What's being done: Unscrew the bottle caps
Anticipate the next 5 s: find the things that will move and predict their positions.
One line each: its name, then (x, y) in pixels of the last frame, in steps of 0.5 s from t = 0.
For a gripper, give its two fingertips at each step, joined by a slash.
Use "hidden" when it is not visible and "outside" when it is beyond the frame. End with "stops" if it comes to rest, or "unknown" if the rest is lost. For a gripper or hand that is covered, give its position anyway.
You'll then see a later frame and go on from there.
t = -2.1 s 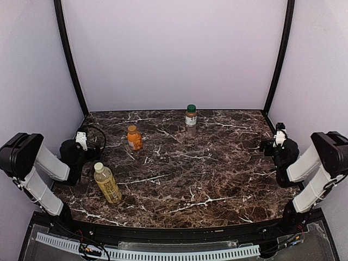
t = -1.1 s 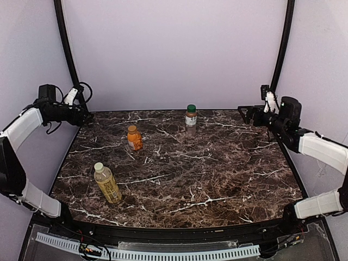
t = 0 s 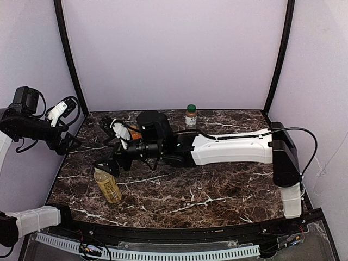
yellow-labeled plastic bottle: (108, 184) (108, 184) (118, 163) (131, 136) (133, 134) (131, 131) (130, 130) (128, 122) (127, 116) (126, 116) (127, 127)
pale cream bottle cap: (98, 166) (98, 166) (116, 142) (138, 111) (148, 109) (148, 106) (148, 105) (154, 109) (156, 112) (156, 112) (154, 123)
robot's left gripper: (69, 129)/(81, 144) (66, 129)/(80, 141) (66, 129)/(80, 141) (87, 130)/(93, 147) (114, 118)/(117, 144) (127, 126)/(131, 145) (129, 127)/(132, 138) (122, 111)/(126, 125) (122, 105)/(125, 119) stops
robot's right gripper: (95, 164)/(105, 144) (91, 170)/(98, 158) (96, 169)/(99, 163) (127, 121)/(132, 118) (142, 108)/(148, 107) (142, 102)/(147, 102) (143, 100)/(148, 100) (151, 100)/(164, 102) (152, 112)/(160, 115) (153, 109)/(159, 112) (153, 110)/(157, 112)

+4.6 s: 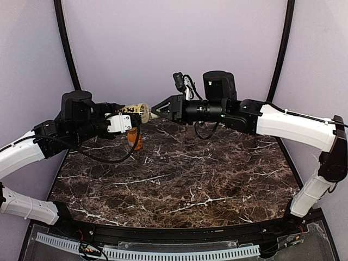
yellow-labeled plastic bottle: (126, 116) (127, 131) (129, 153) (133, 143) (134, 123) (133, 121) (130, 135) (129, 162) (132, 135) (132, 120) (131, 119)
pale cream bottle cap: (156, 113) (154, 127) (155, 144) (157, 133) (156, 114) (156, 112) (155, 127) (154, 153) (156, 127) (155, 111) (154, 110)
robot's left gripper: (123, 106)/(126, 120) (124, 107)/(126, 121) (127, 157)/(125, 170) (132, 146)/(132, 159) (126, 117)/(130, 129) (127, 116)/(130, 129) (128, 127)/(130, 140) (129, 166)/(125, 178) (129, 127)/(131, 139) (125, 114)/(128, 126) (125, 113)/(128, 125)
robot's right gripper: (153, 110)/(158, 113) (152, 112)/(156, 113) (151, 153)/(151, 146) (151, 130)/(163, 110) (156, 109)/(169, 112) (153, 111)/(158, 113) (153, 122)/(156, 121) (147, 171)/(147, 140) (162, 108)/(176, 104) (154, 111)/(162, 115) (153, 109)/(157, 111)

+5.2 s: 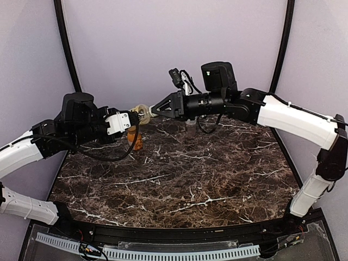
yellow-labeled plastic bottle: (131, 120) (127, 155) (132, 156) (134, 129) (132, 123) (132, 122) (127, 153) (127, 166) (132, 143) (134, 130) (133, 127)
pale cream bottle cap: (153, 111) (151, 148) hidden (158, 123) (157, 117) (157, 117) (153, 149) hidden (158, 129) (157, 125) (156, 122)
robot's left gripper: (125, 114)/(128, 126) (125, 158)/(123, 170) (131, 154)/(129, 165) (129, 125)/(131, 135) (127, 117)/(129, 127) (127, 117)/(129, 126) (127, 152)/(126, 160) (126, 166)/(125, 173) (131, 146)/(130, 153) (127, 125)/(129, 131) (127, 124)/(128, 130)
robot's right gripper: (153, 111)/(157, 112) (152, 160)/(152, 151) (151, 165)/(153, 129) (155, 100)/(171, 102) (155, 109)/(165, 114) (154, 117)/(158, 119) (150, 154)/(152, 147) (153, 167)/(149, 151) (149, 128)/(162, 104) (149, 120)/(161, 122) (151, 122)/(157, 124)

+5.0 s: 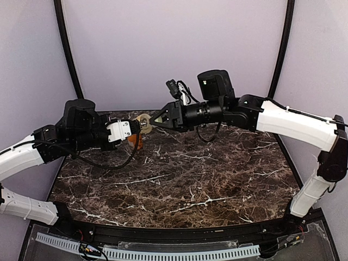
yellow-labeled plastic bottle: (133, 126) (130, 138) (128, 155) (127, 161) (131, 147) (134, 133) (132, 127) (127, 127) stops
pale cream bottle cap: (156, 121) (156, 134) (154, 153) (158, 166) (173, 169) (189, 172) (211, 168) hidden (208, 167) hidden hidden
robot's left gripper: (127, 124)/(128, 130) (128, 126)/(129, 132) (127, 163)/(126, 169) (127, 169)/(126, 174) (127, 165)/(126, 169) (129, 134)/(130, 139) (126, 131)/(127, 135) (122, 129)/(124, 133) stops
robot's right gripper: (151, 122)/(157, 124) (153, 125)/(157, 126) (153, 166)/(152, 157) (156, 167)/(151, 159) (152, 169)/(146, 133) (160, 132)/(174, 114) (205, 128)/(224, 127) (208, 163)/(221, 160) (210, 169)/(221, 165) (206, 168)/(215, 164) (206, 164)/(213, 161)

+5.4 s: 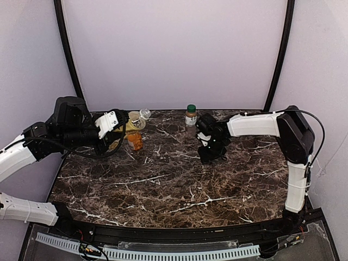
yellow-labeled plastic bottle: (127, 127) (127, 128) (127, 128) (128, 130) (129, 133) (131, 134) (131, 134) (131, 134) (130, 133) (142, 130) (211, 122)
robot's left gripper: (122, 130)/(124, 134) (122, 130)/(124, 134) (122, 130)/(124, 134) (123, 132)/(125, 136) (129, 139)/(130, 143) (134, 138)/(133, 143) (134, 138)/(133, 143) (133, 139)/(133, 143) (133, 137)/(132, 142) (131, 125)/(130, 151) (127, 125)/(129, 151)
robot's right gripper: (203, 162)/(213, 157) (202, 161)/(209, 158) (208, 160)/(212, 158) (241, 163)/(249, 162) (210, 117)/(229, 111) (140, 123)/(145, 97) (136, 108)/(138, 96) (135, 107)/(136, 99) (136, 107)/(138, 100) (141, 106)/(143, 99) (224, 80)/(230, 78)

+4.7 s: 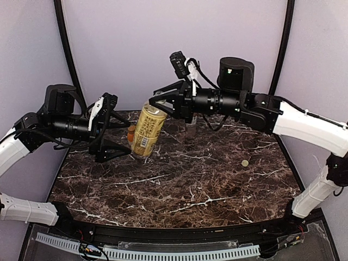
yellow-labeled plastic bottle: (148, 128) (243, 119) (255, 125) stops
clear bottle with green cap: (191, 120) (191, 120) (191, 120) (191, 120) (191, 120) (191, 120) (191, 120) (191, 119) (158, 116) (126, 133) (116, 134)
robot's left gripper: (130, 124)/(130, 151) (124, 125)/(127, 150) (112, 125)/(119, 145) (113, 124)/(120, 144) (113, 124)/(120, 144) (97, 139)/(110, 146) (78, 146)/(95, 147) (78, 145)/(94, 146) (97, 138)/(109, 154) (114, 124)/(121, 144) (118, 130)/(123, 144)
robot's right gripper: (151, 100)/(154, 95) (253, 90)/(259, 89) (257, 112)/(262, 111) (253, 109)/(261, 108) (250, 98)/(268, 97) (208, 82)/(223, 80) (185, 110)/(200, 106) (189, 109)/(194, 108) (172, 103)/(178, 101) (127, 115)/(133, 112) (118, 116)/(124, 113)

